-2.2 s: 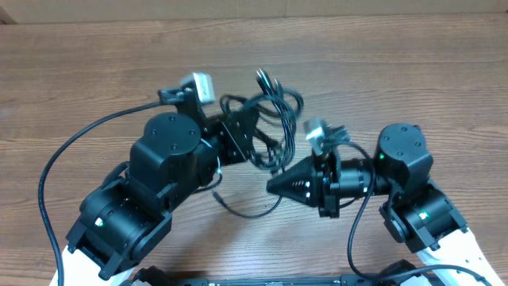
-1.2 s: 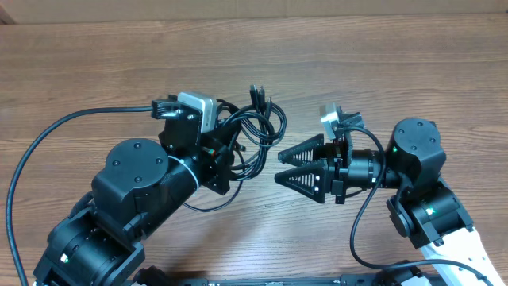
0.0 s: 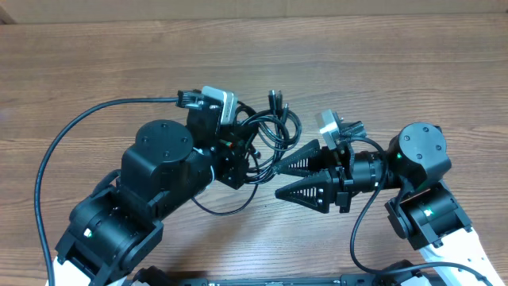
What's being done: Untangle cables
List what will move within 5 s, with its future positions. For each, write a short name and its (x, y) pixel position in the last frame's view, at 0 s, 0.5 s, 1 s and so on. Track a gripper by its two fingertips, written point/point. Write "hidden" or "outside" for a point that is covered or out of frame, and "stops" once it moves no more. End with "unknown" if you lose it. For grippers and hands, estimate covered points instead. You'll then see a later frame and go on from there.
tangled black cable bundle: (261, 145) (251, 148) (260, 148) (269, 146) (267, 149) (265, 152) (265, 152) (268, 150) (270, 147) (272, 145) (273, 144)
robot's left gripper: (254, 126)/(255, 127) (244, 130)/(244, 130) (257, 128)/(257, 128) (266, 127)/(267, 127) (261, 133)/(262, 133) (258, 137)/(258, 137) (258, 137)/(259, 137) (260, 137)/(260, 138) (262, 137)/(262, 137) (271, 138)/(272, 139) (273, 143)/(274, 143)
robot's right gripper: (277, 190)/(274, 169) (280, 186)/(277, 166) (280, 185)/(278, 166) (280, 184)/(278, 167) (280, 185)/(278, 168) (280, 185)/(278, 168) (280, 185)/(278, 168) (279, 182)/(278, 165) (278, 172)/(279, 155) (278, 170)/(279, 152) (276, 169)/(278, 149)

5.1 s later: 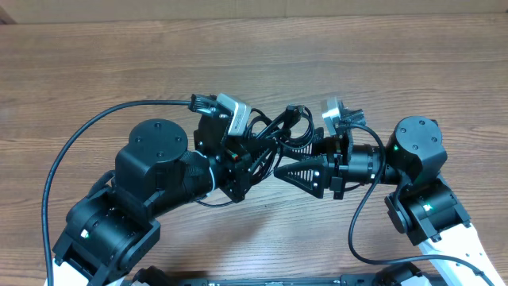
tangled black cable bundle: (273, 144) (275, 141) (276, 140) (279, 141) (281, 143) (276, 144) (272, 144) (272, 141) (281, 131) (252, 129) (223, 127)
robot's left gripper: (274, 143)/(274, 143) (275, 145)/(276, 145) (278, 146)/(278, 146) (280, 144)/(280, 145) (285, 137)/(286, 137) (275, 135)/(275, 135) (261, 133)/(261, 133) (263, 123)/(263, 123) (264, 111)/(265, 111) (240, 100)/(240, 100) (212, 109)/(213, 109)
robot's right gripper: (276, 168)/(278, 149) (276, 165)/(278, 143) (276, 165)/(278, 140) (278, 175)/(276, 148) (277, 166)/(277, 159) (277, 165)/(276, 160) (277, 164)/(277, 163) (277, 165)/(277, 165) (277, 172)/(277, 172) (275, 177)/(277, 158) (274, 157)/(292, 141)

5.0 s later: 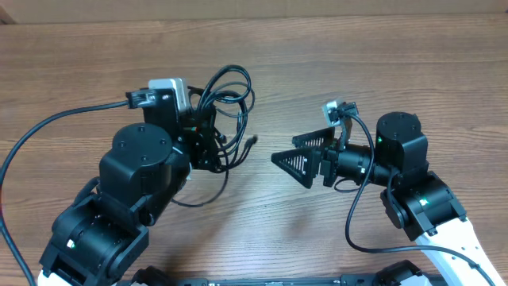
tangled black cable bundle: (223, 127) (254, 153) (271, 169) (275, 170) (283, 160) (283, 160) (283, 159) (284, 158) (287, 158) stops
robot's left gripper: (212, 109)/(213, 109) (254, 138)/(254, 138) (272, 154)/(272, 154) (245, 141)/(281, 170) (210, 151)/(254, 168) (214, 144)/(255, 156) (228, 138)/(255, 140) (244, 137)/(248, 138) (247, 136)/(252, 137) (249, 135)/(253, 136) (252, 133)/(259, 133)
robot's right gripper: (274, 157)/(292, 141) (279, 175)/(284, 140) (284, 170)/(284, 167) (284, 172)/(284, 172) (292, 158)/(292, 158) stops

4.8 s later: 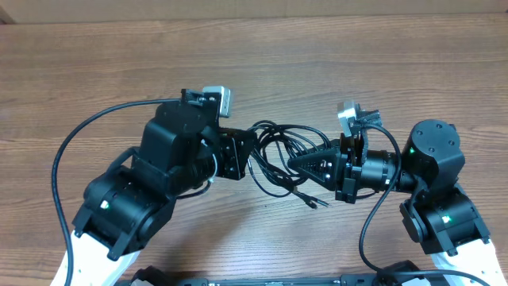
tangled black cable bundle: (287, 159) (292, 158) (279, 160) (276, 161) (287, 155) (278, 148) (270, 145) (271, 146) (275, 146) (278, 148) (285, 141)
robot's left gripper: (249, 135)/(255, 135) (260, 133)/(261, 133) (261, 130)/(261, 130) (263, 123)/(264, 123) (221, 122)/(230, 124) (210, 138)/(242, 145) (221, 140)/(251, 144) (241, 135)/(241, 135) (257, 127)/(257, 127) (265, 113)/(265, 113) (266, 97)/(266, 97)
robot's right gripper: (290, 161)/(290, 161) (289, 161)/(289, 161) (287, 165)/(287, 165) (290, 162)/(291, 162) (294, 161)/(295, 161) (287, 150)/(287, 150) (282, 152)/(282, 152) (282, 155)/(282, 154) (283, 155)/(284, 154) (290, 151)/(291, 151) (301, 148)/(302, 148)

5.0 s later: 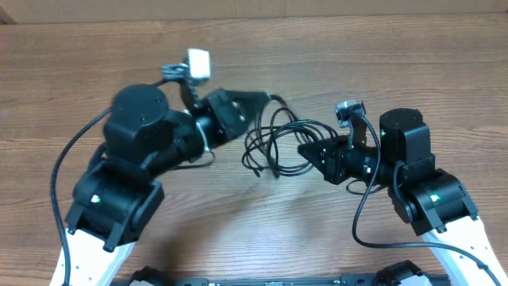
tangled black cable bundle: (285, 141) (300, 139) (280, 128) (273, 133) (272, 137) (272, 138) (275, 137) (280, 137) stops
robot's left gripper: (266, 97)/(266, 97) (226, 91)/(230, 81) (216, 137)/(240, 124) (228, 135)/(247, 126) (238, 128)/(247, 124) (248, 125)/(248, 125) (255, 116)/(256, 116) (278, 109)/(278, 109) (287, 99)/(287, 99) (266, 83)/(266, 82) (220, 74)/(220, 74)
robot's right gripper: (301, 148)/(302, 148) (308, 150)/(309, 150) (291, 141)/(291, 141) (284, 148)/(284, 148) (283, 152)/(283, 152) (283, 153)/(283, 153) (285, 153)/(286, 153) (291, 152)/(291, 152) (297, 147)/(297, 147) (301, 150)/(301, 150) (303, 154)/(303, 154)

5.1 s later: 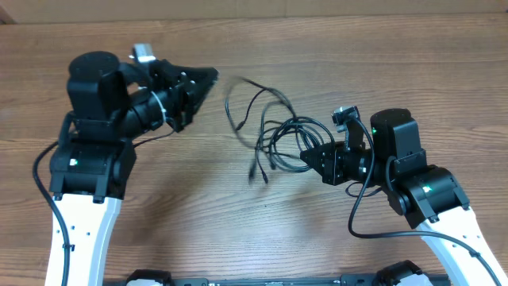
tangled black cable bundle: (283, 136) (295, 135) (289, 123) (279, 114) (275, 118) (277, 134) (285, 138) (284, 131) (276, 122) stops
robot's left gripper: (213, 74)/(214, 70) (195, 101)/(220, 84) (211, 146)/(241, 126) (217, 157)/(234, 116) (220, 155)/(232, 116) (224, 128)/(224, 128) (218, 121)/(219, 121) (204, 144)/(231, 122) (223, 132)/(251, 128) (246, 130)/(266, 133) (248, 124)/(265, 127)
robot's right gripper: (304, 156)/(304, 156) (304, 153)/(304, 153) (295, 138)/(296, 138) (286, 121)/(286, 121) (281, 134)/(281, 134) (282, 143)/(282, 143) (302, 151)/(302, 151) (292, 139)/(292, 139) (282, 138)/(282, 138) stops

